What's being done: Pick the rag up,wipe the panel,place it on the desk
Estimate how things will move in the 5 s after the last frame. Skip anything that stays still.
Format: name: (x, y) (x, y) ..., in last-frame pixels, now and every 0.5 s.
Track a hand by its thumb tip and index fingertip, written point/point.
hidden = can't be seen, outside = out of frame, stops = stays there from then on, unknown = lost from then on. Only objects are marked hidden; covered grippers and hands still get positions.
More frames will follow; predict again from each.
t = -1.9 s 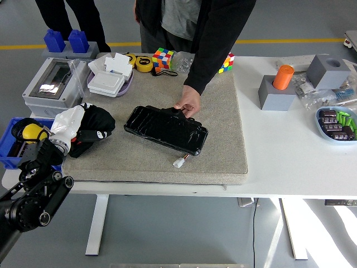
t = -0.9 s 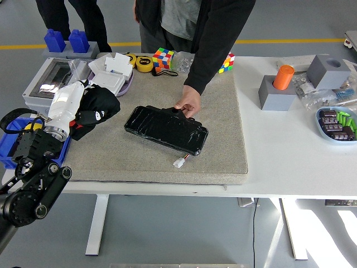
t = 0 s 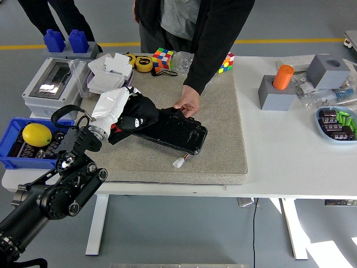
black rag with red patch: (133, 118) (150, 123) (169, 132) (180, 136) (152, 121) (126, 111) (137, 118) (161, 128) (175, 135) (167, 131) (133, 113)
left robot hand: (145, 122)/(141, 95) (162, 129)/(161, 103) (182, 140)/(183, 113) (193, 145)/(195, 118) (165, 126)/(164, 100) (140, 114)/(135, 88) (151, 122)/(147, 96) (174, 136)/(174, 109) (187, 144)/(189, 116) (180, 137)/(182, 111) (147, 117)/(144, 91)

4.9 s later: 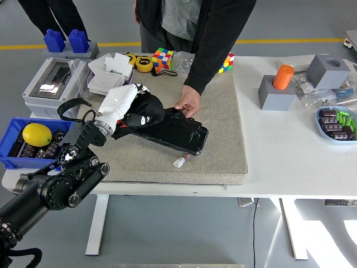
black rag with red patch: (138, 115) (122, 109) (135, 117) (166, 131) (180, 139) (166, 132) (138, 118) (112, 115) (94, 123) (96, 129) (96, 131)
left robot hand: (152, 119)/(150, 93) (135, 112)/(130, 86) (149, 121)/(145, 95) (179, 139)/(179, 112) (193, 149)/(195, 121) (179, 139)/(179, 111) (151, 122)/(147, 96) (126, 117)/(119, 91) (108, 124)/(99, 98) (111, 123)/(95, 95) (88, 88)/(61, 63)

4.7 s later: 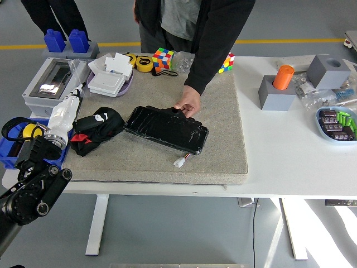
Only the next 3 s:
left robot hand: (110, 116)/(85, 84) (73, 70)/(45, 49) (35, 72)/(20, 53) (5, 73)/(0, 56) (1, 75)/(0, 58) stops

